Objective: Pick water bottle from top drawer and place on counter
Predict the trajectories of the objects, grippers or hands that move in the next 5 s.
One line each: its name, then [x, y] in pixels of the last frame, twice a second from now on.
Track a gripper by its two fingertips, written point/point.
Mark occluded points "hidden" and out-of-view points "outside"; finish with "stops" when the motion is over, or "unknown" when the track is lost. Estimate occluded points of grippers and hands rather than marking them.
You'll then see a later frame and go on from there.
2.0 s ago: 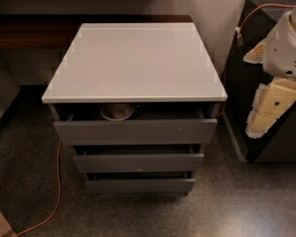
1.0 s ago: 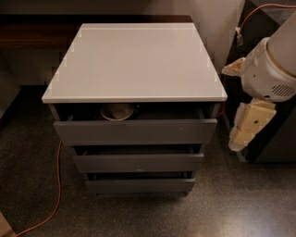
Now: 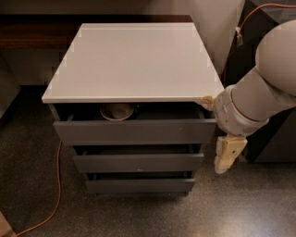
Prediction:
robot gripper: [195, 101]/[219, 171] [192, 105]/[218, 172] [189, 108]/[214, 173] [184, 112]/[208, 172] [182, 113]/[203, 170] [180, 114]/[200, 167] [177, 113]/[195, 162] [174, 113]/[190, 158] [172, 115]/[184, 153] [170, 118]/[178, 147] [171, 121]/[174, 137]

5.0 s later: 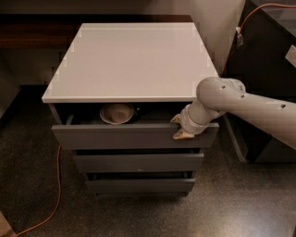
gray drawer: [136, 126] [135, 132] [135, 137] [134, 140] [134, 143] [134, 145] [134, 145] [134, 148] stops
clear plastic water bottle: [146, 104] [147, 111] [147, 117] [148, 121] [148, 123] [149, 126] [148, 126] [149, 129] stops
white paper bowl: [117, 112] [116, 121] [115, 127] [114, 132] [114, 136] [113, 139] [113, 140] [113, 144] stops
yellow sponge: hidden [137, 99] [137, 102] [137, 106] [137, 109] [137, 111] [137, 112] [137, 115] stops
robot gripper: [171, 121]/[174, 137] [173, 132]/[175, 149] [173, 140]/[176, 157] [174, 146]/[176, 164] [174, 150]/[176, 168] [174, 155]/[176, 174] [174, 155]/[176, 174] [174, 160]/[176, 181] [173, 158]/[183, 203] [171, 151]/[189, 215] [166, 141]/[189, 201]

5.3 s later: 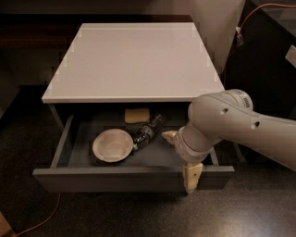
clear plastic water bottle: [149, 131] [149, 131] [149, 131] [149, 131] [149, 131] [149, 131] [149, 131] [149, 131] [150, 132] [152, 133] [154, 135]
robot gripper: [162, 134]/[190, 192] [153, 123]/[187, 173] [143, 121]/[185, 162] [136, 122]/[184, 155] [134, 122]/[182, 152] [133, 123]/[181, 148] [132, 122]/[178, 146] [130, 122]/[175, 145] [133, 124]/[170, 144] [139, 128]/[166, 143] [144, 132]/[161, 142]

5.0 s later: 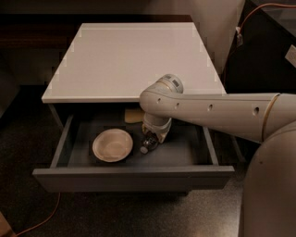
clear plastic water bottle: [154, 135] [156, 133] [155, 132] [153, 132] [148, 133] [145, 131] [144, 120] [146, 102] [149, 84] [151, 81] [154, 77]
robot gripper: [144, 132]/[161, 142] [147, 129]/[163, 140] [146, 129]/[163, 140] [141, 130]/[160, 141] [135, 131]/[155, 143] [130, 130]/[153, 141] [127, 121]/[152, 132] [132, 102]/[155, 114] [135, 83]/[157, 95] [137, 81]/[158, 92] [142, 75]/[162, 87]

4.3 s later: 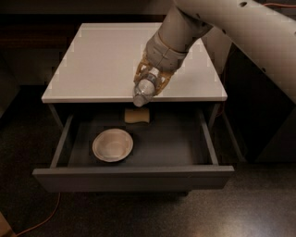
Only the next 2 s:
clear plastic water bottle: [149, 82] [153, 78] [156, 76] [158, 75] [160, 74]
robot gripper: [135, 82]/[157, 94] [140, 77]/[161, 88] [144, 74]/[164, 85] [147, 73]/[166, 83] [150, 71]/[168, 81]

